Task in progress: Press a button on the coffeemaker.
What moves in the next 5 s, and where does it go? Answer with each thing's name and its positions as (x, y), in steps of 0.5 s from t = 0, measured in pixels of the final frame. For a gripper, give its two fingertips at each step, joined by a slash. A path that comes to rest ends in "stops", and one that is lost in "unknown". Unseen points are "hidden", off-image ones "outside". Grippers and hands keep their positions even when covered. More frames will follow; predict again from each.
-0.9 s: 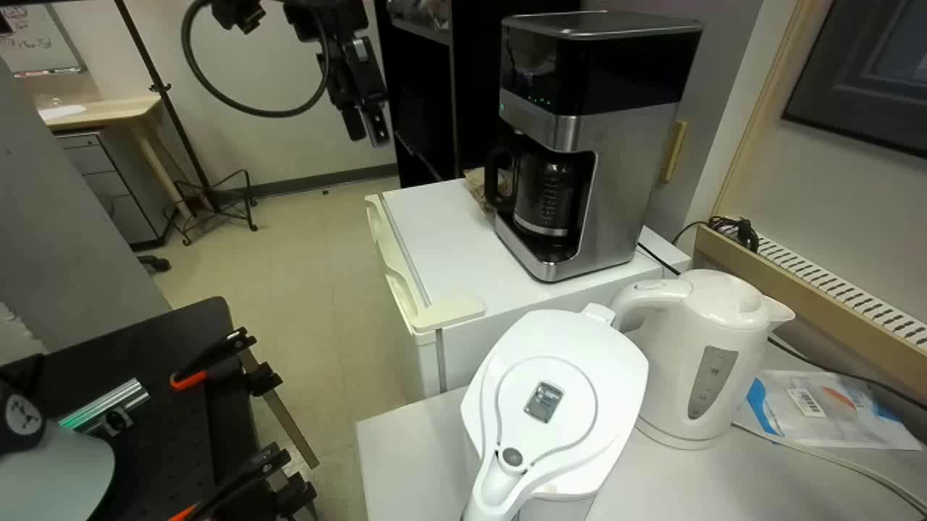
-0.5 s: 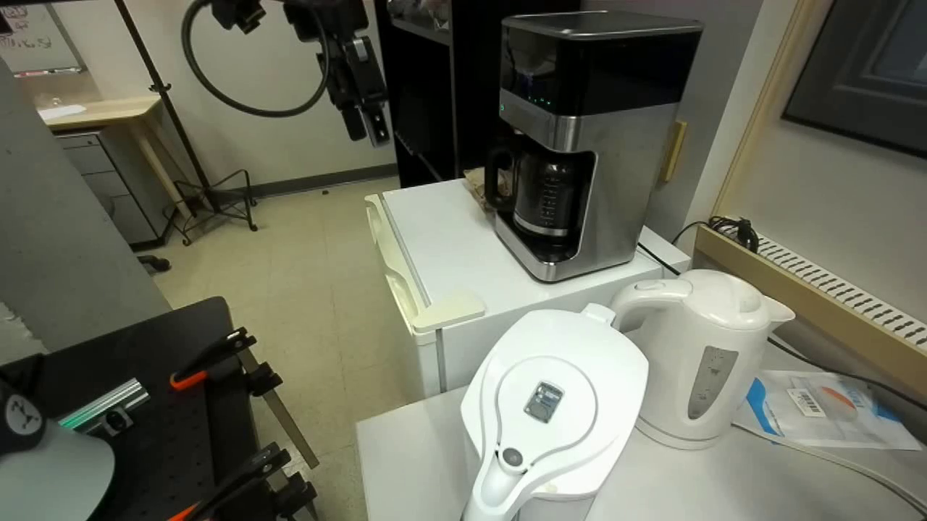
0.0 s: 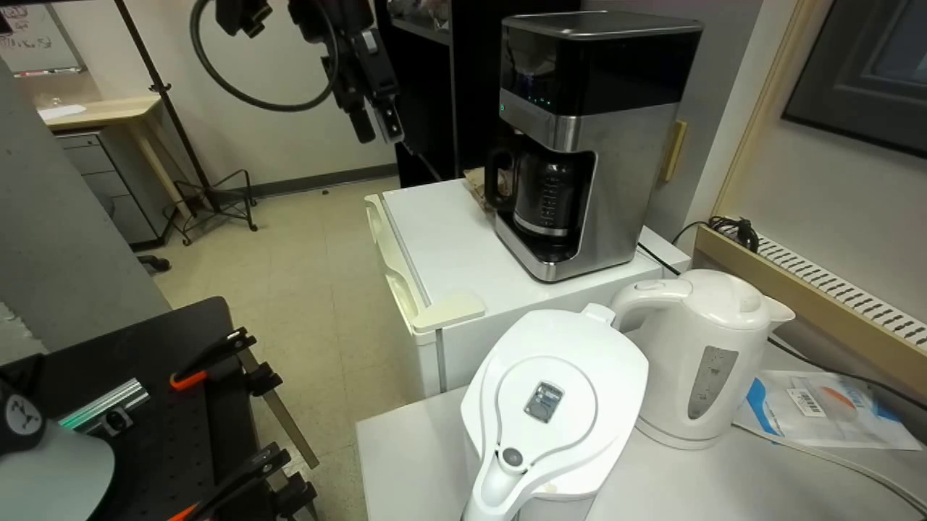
gripper: (397, 141)/(373, 142) (426, 136)/(395, 146) (453, 133)/(423, 150) (463, 135)/(454, 142) (475, 130)/(475, 130) (494, 120)/(493, 120) (512, 119)/(511, 120) (524, 118)/(523, 119) (531, 117)/(530, 117) (540, 117)/(540, 118) (539, 118)/(539, 118)

